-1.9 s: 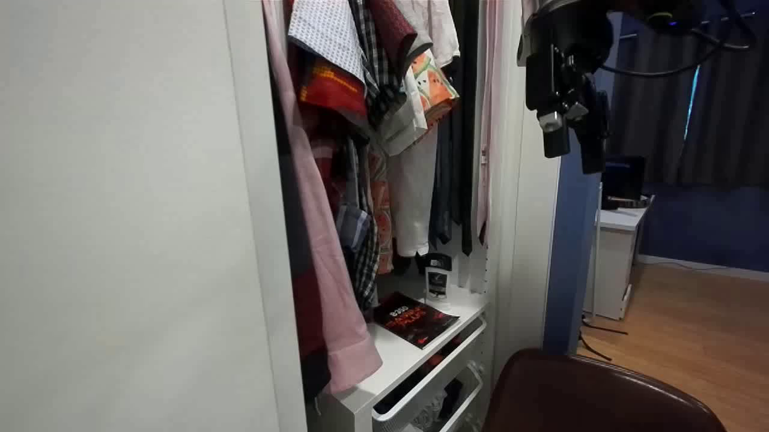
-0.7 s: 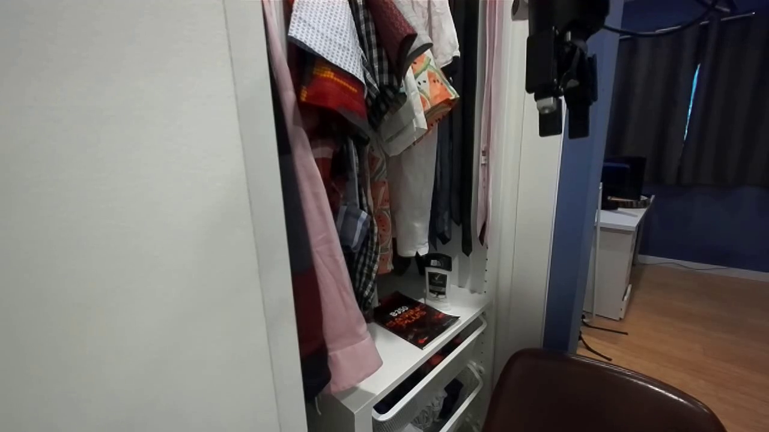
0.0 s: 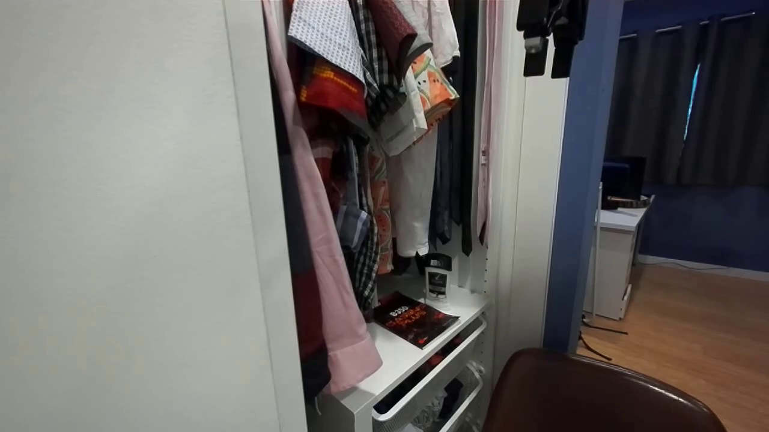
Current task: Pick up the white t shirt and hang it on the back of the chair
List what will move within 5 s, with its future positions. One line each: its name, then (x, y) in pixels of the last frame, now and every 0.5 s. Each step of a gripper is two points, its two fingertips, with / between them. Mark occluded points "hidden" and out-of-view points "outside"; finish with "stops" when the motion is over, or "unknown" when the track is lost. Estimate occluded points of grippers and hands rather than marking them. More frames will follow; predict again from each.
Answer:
gripper: (559, 76)/(534, 76) (524, 2)/outside outside outside outside outside outside outside outside outside outside

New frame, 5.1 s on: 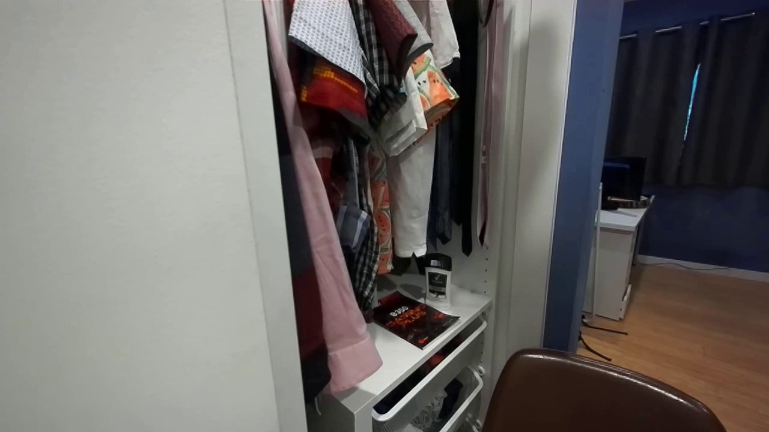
white polo shirt on wooden hanger: (416, 102) (411, 101) (409, 101) (412, 98) (415, 93) (420, 92) (424, 91) (439, 94) (459, 97) (500, 117) (537, 151)

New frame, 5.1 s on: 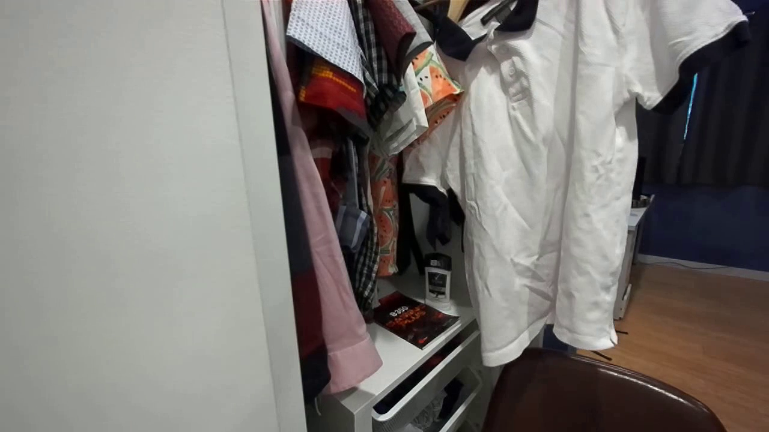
white polo shirt on wooden hanger: (547, 161) (566, 187) (586, 213) (606, 240) (625, 273) (630, 304) (638, 330) (641, 353) (631, 362) (623, 366) (620, 368)
gripper: outside (617, 36)/(620, 30) (637, 62)/(640, 56) (652, 90)/(657, 83) (696, 125)/(702, 118) (713, 168)/(718, 161) (708, 196)/(712, 190) (702, 220)/(705, 215) (689, 245)/(691, 242) (662, 257)/(664, 256) (648, 268)/(650, 269)

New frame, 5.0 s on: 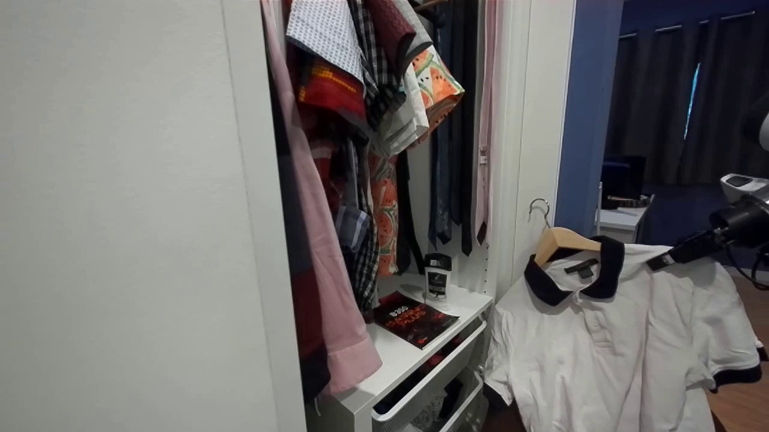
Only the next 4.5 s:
white polo shirt on wooden hanger: (620, 368) (615, 371) (617, 378) (619, 385) (607, 393) (595, 400) stops
gripper: (648, 268)/(650, 269) (645, 276)/(646, 277) (654, 291)/(656, 292) (660, 300)/(662, 303) (662, 308)/(667, 315) (660, 292)/(671, 308) (668, 283)/(680, 301) (678, 256)/(685, 277) (670, 248)/(677, 267) (707, 227)/(711, 237)

